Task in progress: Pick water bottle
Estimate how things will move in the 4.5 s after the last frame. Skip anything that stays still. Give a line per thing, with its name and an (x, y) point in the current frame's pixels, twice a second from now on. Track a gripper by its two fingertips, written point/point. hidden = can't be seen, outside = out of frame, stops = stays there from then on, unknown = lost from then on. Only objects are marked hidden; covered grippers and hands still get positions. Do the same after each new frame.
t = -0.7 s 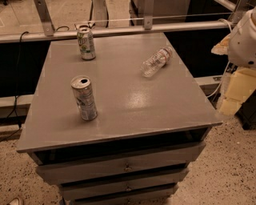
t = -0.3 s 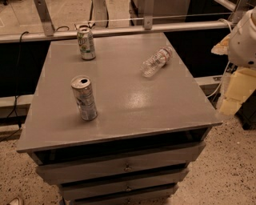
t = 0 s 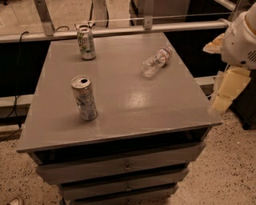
clear plastic water bottle: (157, 62) (157, 62) (157, 62) (157, 62) (157, 62) (157, 62) (156, 62) (157, 63) (157, 57) (155, 51)
robot gripper: (204, 49)/(213, 113) (188, 45)/(197, 101) (175, 42)/(186, 91) (164, 39)/(176, 83) (154, 38)/(166, 78) (149, 44)/(160, 78) (146, 54)/(152, 76) (148, 56)/(152, 73) (148, 49)/(152, 66) (148, 42)/(151, 59)

